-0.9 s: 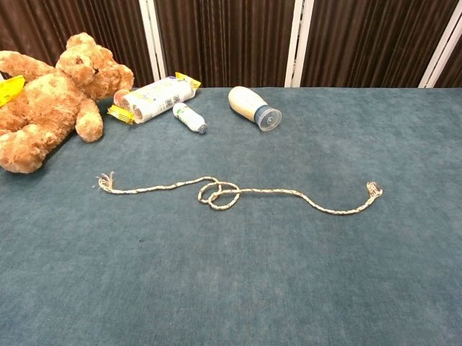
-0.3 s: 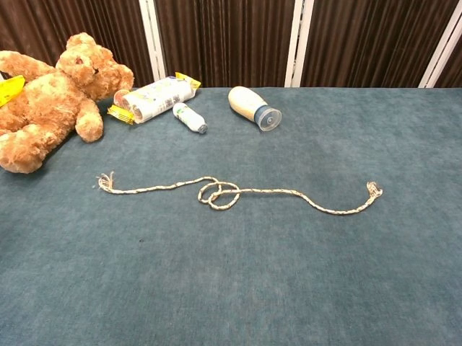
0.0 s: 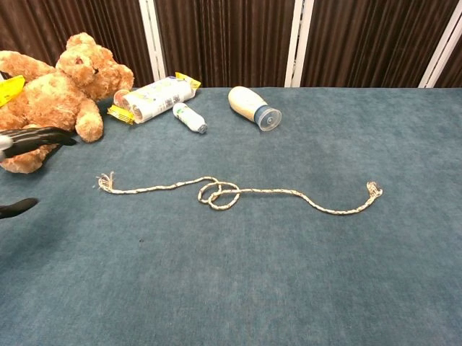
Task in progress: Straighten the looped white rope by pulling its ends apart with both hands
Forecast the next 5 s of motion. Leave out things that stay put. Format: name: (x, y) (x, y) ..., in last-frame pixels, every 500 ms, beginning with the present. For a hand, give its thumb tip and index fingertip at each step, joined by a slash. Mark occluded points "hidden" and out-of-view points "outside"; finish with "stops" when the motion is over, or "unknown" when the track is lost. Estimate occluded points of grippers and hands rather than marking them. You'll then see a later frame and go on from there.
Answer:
white rope: (235, 193) (235, 193) (235, 193) (235, 193) (235, 193) (235, 193) (232, 194) (228, 194) (224, 195) stops
left robot hand: (38, 201)/(75, 143) (94, 195)/(113, 172) (106, 190)/(118, 180) (107, 192)/(110, 188) (107, 191)/(109, 188) (105, 189)/(108, 187) (98, 190)/(101, 187) (84, 189)/(87, 186) (75, 186)/(78, 183) (73, 184)/(76, 181) (72, 182)/(75, 180)
right robot hand: outside outside outside outside outside outside outside (414, 205)/(384, 169) (388, 196)/(364, 169) (380, 194)/(366, 177) (376, 197)/(371, 189)

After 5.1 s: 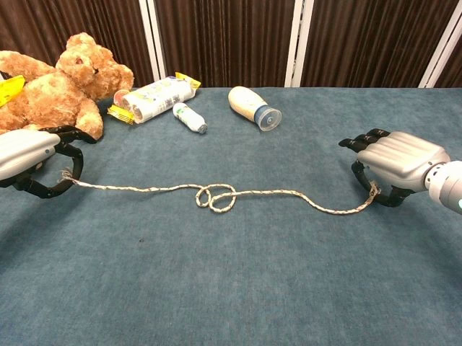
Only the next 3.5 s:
white rope: (223, 194) (223, 194) (228, 192) (231, 182) (236, 187) (239, 202) (236, 208) (236, 208)
left robot hand: (71, 182)/(74, 180) (70, 180)/(73, 177) (59, 176)/(62, 173) (18, 184)/(22, 180) (9, 194)/(13, 191) (20, 208)/(24, 204) (15, 214)/(18, 202) (0, 213)/(0, 189)
right robot hand: (375, 197)/(372, 192) (379, 197)/(377, 192) (409, 172)/(408, 168) outside outside outside outside outside

